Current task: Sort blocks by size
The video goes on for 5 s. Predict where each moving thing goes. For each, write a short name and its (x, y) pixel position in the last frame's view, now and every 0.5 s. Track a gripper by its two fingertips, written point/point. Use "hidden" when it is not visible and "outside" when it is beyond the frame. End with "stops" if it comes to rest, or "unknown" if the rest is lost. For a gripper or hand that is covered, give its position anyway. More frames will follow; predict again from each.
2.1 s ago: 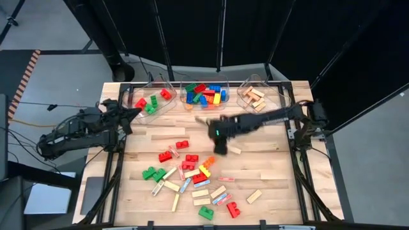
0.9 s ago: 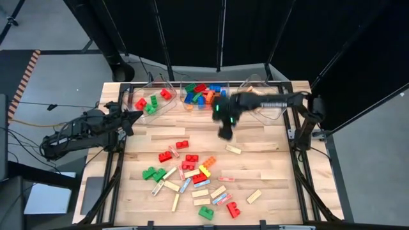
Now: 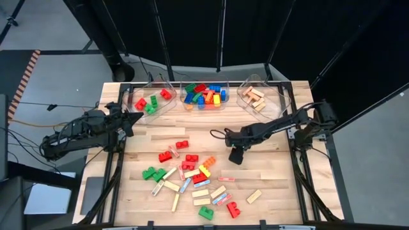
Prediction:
wooden block with pink label: (227, 179) (227, 179) (227, 179) (227, 179) (227, 179) (227, 179) hidden hidden hidden (247, 100) (247, 100)
robot's right gripper: (235, 153)/(237, 148) (230, 133)/(232, 130) (255, 98)/(259, 95) (246, 109)/(253, 102) (229, 167)/(230, 157) (228, 184)/(230, 175) (226, 169)/(228, 167) (249, 106)/(252, 105) (255, 102)/(263, 98) (240, 155)/(241, 148) (247, 191)/(246, 182)

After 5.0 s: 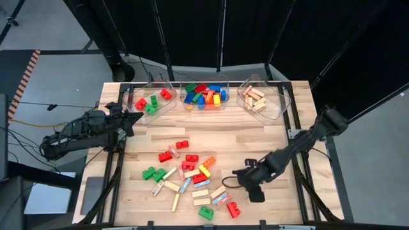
large red brick: (233, 210) (233, 210) (233, 210) (233, 210) (233, 210) (233, 210) (233, 210) (233, 210) (233, 210) (233, 210) (238, 202)
robot's right gripper: (247, 191)/(246, 182) (257, 201)/(252, 191) (256, 199)/(251, 190) (255, 195)/(253, 190) (241, 161)/(242, 156) (255, 101)/(259, 98) (255, 101)/(265, 96) (234, 131)/(240, 124) (233, 194)/(233, 185) (232, 217)/(229, 209) (237, 225)/(233, 218)

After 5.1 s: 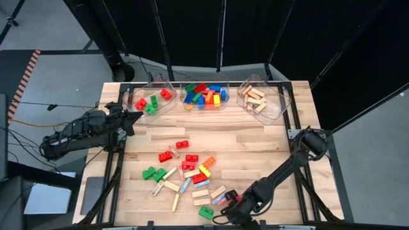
large red brick: (239, 201) (250, 184) (255, 180) (252, 181) hidden hidden (201, 117) (165, 91) (162, 95) (162, 102) (162, 103)
robot's right gripper: (237, 224)/(233, 217) (242, 203)/(239, 197) (242, 175)/(241, 170) (257, 181)/(261, 168) (251, 188)/(254, 174) (245, 171)/(247, 165) (195, 113)/(198, 108) (159, 91)/(162, 87) (158, 96)/(165, 84) (179, 141)/(175, 128) (176, 151)/(172, 138)

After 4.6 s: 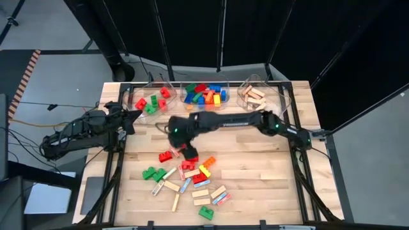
large red brick: (182, 144) (182, 144) hidden hidden (162, 93) (162, 92) (167, 100) stops
large red brick: (192, 158) (192, 158) (192, 158) (192, 158) (192, 158) (192, 158) (192, 158) (192, 158) (192, 158) hidden (174, 128)
robot's right gripper: (178, 150)/(174, 137) (179, 151)/(176, 139) (186, 145)/(185, 140) (173, 124)/(173, 119) (162, 97)/(164, 91) (160, 89)/(164, 80) (167, 122)/(166, 113) (195, 158)/(193, 150) (193, 164)/(191, 156) (194, 154)/(193, 149) (173, 129)/(174, 123)

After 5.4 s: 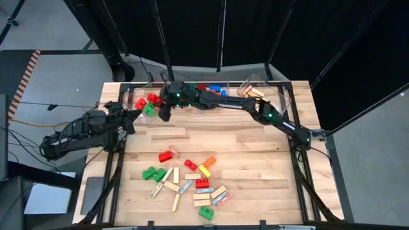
wooden block with pink label: (174, 151) (174, 151) (174, 151) (174, 151) hidden hidden hidden hidden hidden (173, 129) (205, 112)
robot's right gripper: (154, 103)/(156, 98) (157, 97)/(161, 92) (155, 112)/(158, 100) (163, 141)/(165, 130) (171, 148)/(175, 137) (172, 145)/(177, 135) (166, 141)/(172, 132) (172, 147)/(177, 139) (176, 146)/(177, 144) (177, 131)/(178, 128) (231, 105)/(233, 102)

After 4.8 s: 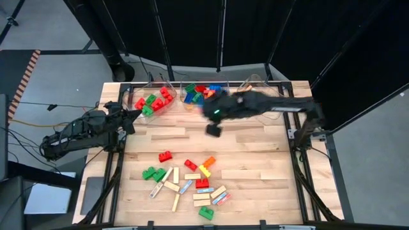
wooden block with pink label: (205, 112) hidden (270, 112) (270, 112) (270, 112) (270, 112) (270, 112) (270, 112) (270, 112) hidden (270, 112)
small orange brick: (209, 162) (209, 162) (209, 162) (209, 162) (209, 162) (209, 162) (204, 150) (194, 107) (201, 90) (194, 91) (194, 93)
robot's right gripper: (206, 115)/(206, 112) (260, 98)/(263, 96) (251, 97)/(260, 91) (216, 146)/(214, 134) (208, 167)/(204, 156) (211, 169)/(207, 159) (209, 161)/(208, 155) (195, 105)/(197, 100) (202, 94)/(208, 83) (194, 142)/(197, 132) (197, 159)/(202, 150)

